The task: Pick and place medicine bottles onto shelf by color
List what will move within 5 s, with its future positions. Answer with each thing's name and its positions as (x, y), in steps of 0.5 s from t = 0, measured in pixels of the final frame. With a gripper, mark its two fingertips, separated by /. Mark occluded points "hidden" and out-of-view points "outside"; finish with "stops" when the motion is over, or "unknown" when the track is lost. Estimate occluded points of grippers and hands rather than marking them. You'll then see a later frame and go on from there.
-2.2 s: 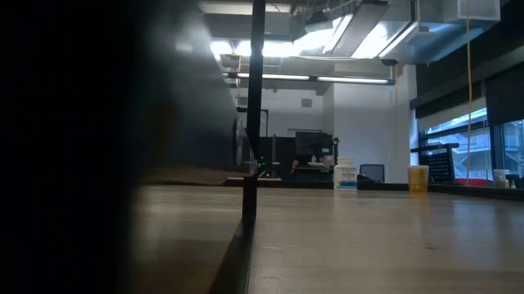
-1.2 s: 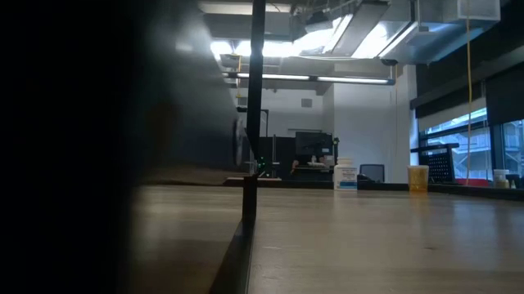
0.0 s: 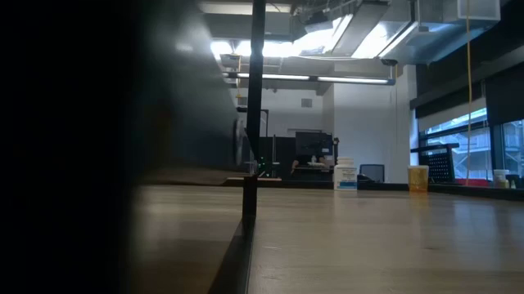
pink pill bottle: hidden hidden (341, 47) (284, 94) (282, 151) (279, 162) (275, 173) (273, 175) stops
right gripper: outside outside (341, 33)/(331, 38) (281, 89)/(275, 91) (277, 145)/(278, 145) (273, 158)/(274, 157) (270, 171)/(270, 169) (267, 171)/(267, 170) (263, 168)/(265, 167) (259, 165)/(262, 165) (270, 141)/(269, 141)

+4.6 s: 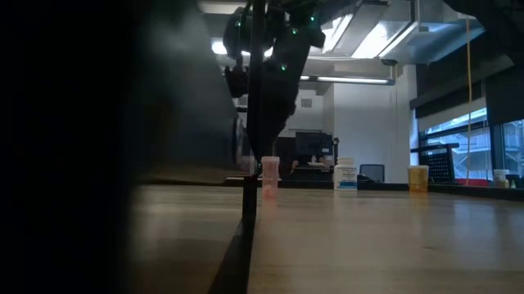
left gripper: outside outside outside outside (244, 103)/(241, 101) (262, 165)/(273, 158) (269, 168)/(271, 166) (273, 170)/(269, 171) (271, 180)/(269, 177) (273, 176)/(270, 175) (269, 172)/(267, 171)
right gripper: (259, 164)/(262, 164) (273, 136)/(271, 136) (316, 89)/(313, 89) (359, 52)/(355, 52) (369, 42)/(366, 42) stops

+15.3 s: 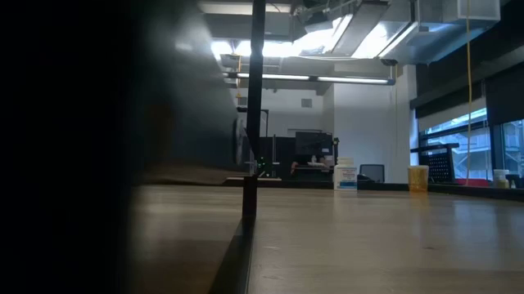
right gripper: outside outside outside outside outside outside (339, 94)/(343, 100) (338, 134)/(344, 137) (337, 147)/(345, 147) stops

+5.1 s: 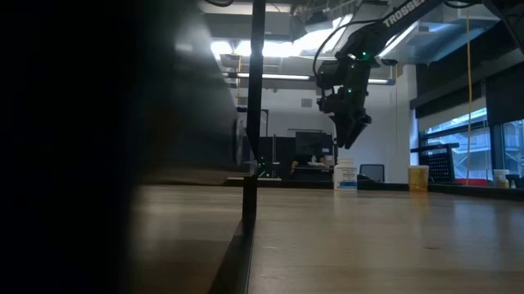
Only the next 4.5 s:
white medicine bottle: (346, 174) (345, 174) (345, 174) (345, 174) (345, 174) (343, 174) (322, 163) (287, 144) hidden hidden
right gripper: (340, 148)/(347, 149) (339, 151)/(347, 151) (338, 156)/(347, 154) (337, 157)/(347, 156) (338, 163)/(348, 161) (337, 164)/(347, 161) (317, 151)/(328, 149) (286, 130)/(296, 129) (262, 120)/(270, 121) (243, 113)/(250, 114)

